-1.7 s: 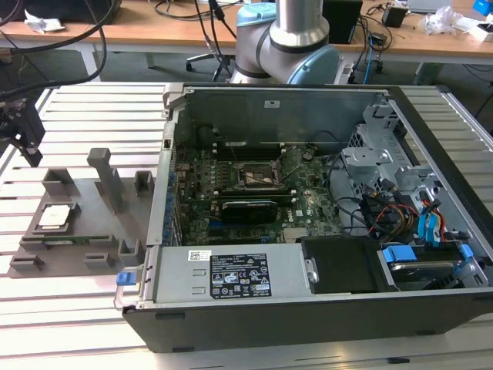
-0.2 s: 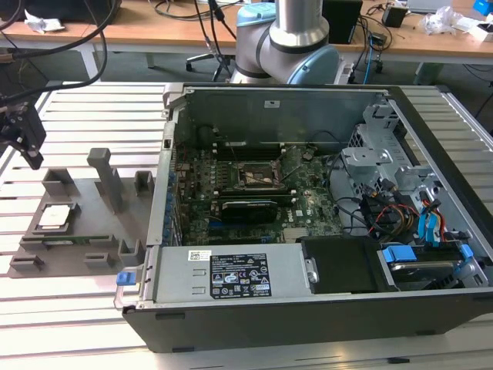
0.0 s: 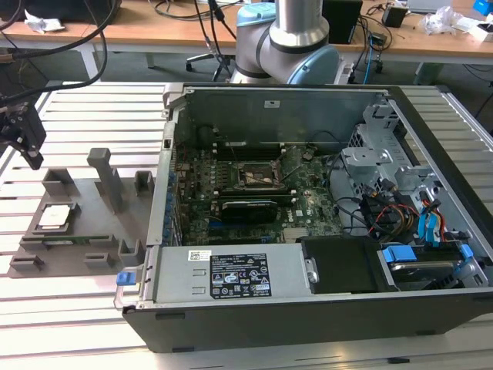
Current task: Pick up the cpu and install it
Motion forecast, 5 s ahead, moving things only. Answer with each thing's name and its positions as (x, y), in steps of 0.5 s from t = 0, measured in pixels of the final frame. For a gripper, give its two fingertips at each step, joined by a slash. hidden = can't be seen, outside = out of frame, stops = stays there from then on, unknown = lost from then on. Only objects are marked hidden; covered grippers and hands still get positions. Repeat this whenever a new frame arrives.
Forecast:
gripper: (38, 167)/outside (38, 168)/outside (38, 169)/outside (39, 170)/outside (39, 171)/outside (40, 172)/outside (40, 173)/outside (41, 174)/outside (41, 174)/outside (43, 177)/(2, 178) (45, 180)/(4, 182)

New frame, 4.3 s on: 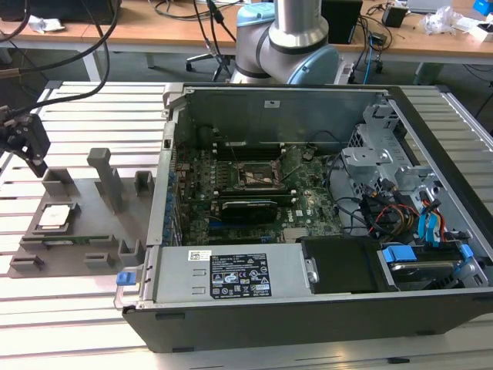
gripper: (42, 175)/(0, 177) (45, 179)/(4, 181) (46, 181)/(5, 183) (47, 184)/(7, 186) (49, 186)/(8, 188) (53, 187)/(12, 190) (57, 188)/(17, 191) (58, 189)/(18, 192) (59, 190)/(19, 192) stops

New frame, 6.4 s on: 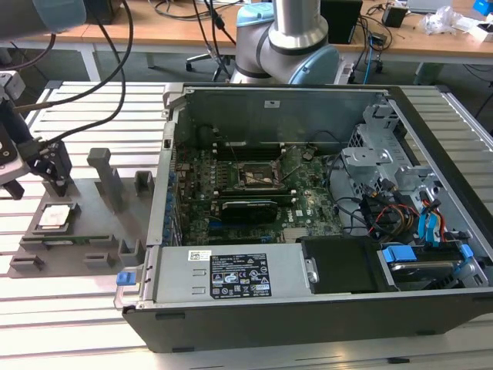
gripper: (63, 194)/(23, 197) (64, 195)/(25, 198) (65, 197)/(26, 200) (67, 201)/(29, 204) (70, 204)/(32, 207) (72, 210)/(35, 212) (73, 212)/(35, 215) (73, 213)/(36, 215) (74, 216)/(38, 218) stops

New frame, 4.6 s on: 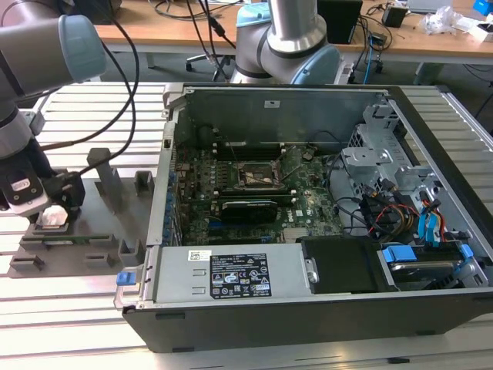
silver square CPU chip: (55, 216) (55, 216) (55, 216) (55, 216) (54, 215) (53, 214) (51, 212) (49, 210) (47, 207) (45, 205) (43, 202)
gripper: (75, 218)/(38, 220) (75, 218)/(38, 220) (71, 219)/(43, 221) (71, 220)/(44, 221) (71, 220)/(44, 221) (69, 218)/(43, 219) (68, 216)/(41, 218) (67, 214)/(39, 215) (65, 211)/(37, 213) (63, 209)/(35, 210) (62, 207)/(34, 208)

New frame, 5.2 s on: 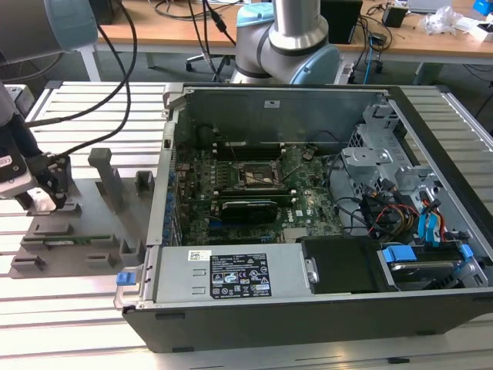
silver square CPU chip: (42, 201) (40, 199) (38, 196) (37, 194) (35, 192) (33, 191) (31, 187) (29, 184) (27, 181) (24, 177) (22, 174)
gripper: (61, 206)/(33, 207) (59, 203)/(31, 204) (58, 201)/(29, 202) (57, 199)/(27, 200) (55, 197)/(26, 198) (54, 195)/(24, 196) (52, 192)/(22, 194) (49, 188)/(19, 189) (47, 185)/(16, 186) (45, 181)/(13, 183) (43, 179)/(11, 180)

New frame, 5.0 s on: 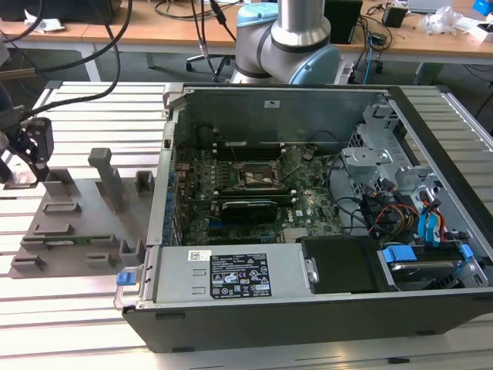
silver square CPU chip: (22, 174) (19, 170) (17, 167) (15, 163) (12, 159) (10, 155) (7, 150) (4, 146) (3, 141) (2, 137) (0, 132)
gripper: (43, 179)/(11, 180) (40, 175)/(8, 176) (39, 172)/(6, 174) (36, 169)/(3, 170) (34, 165)/(1, 166) (31, 161)/outside (28, 157)/outside (25, 152)/outside (21, 147)/outside (18, 141)/outside (15, 138)/outside

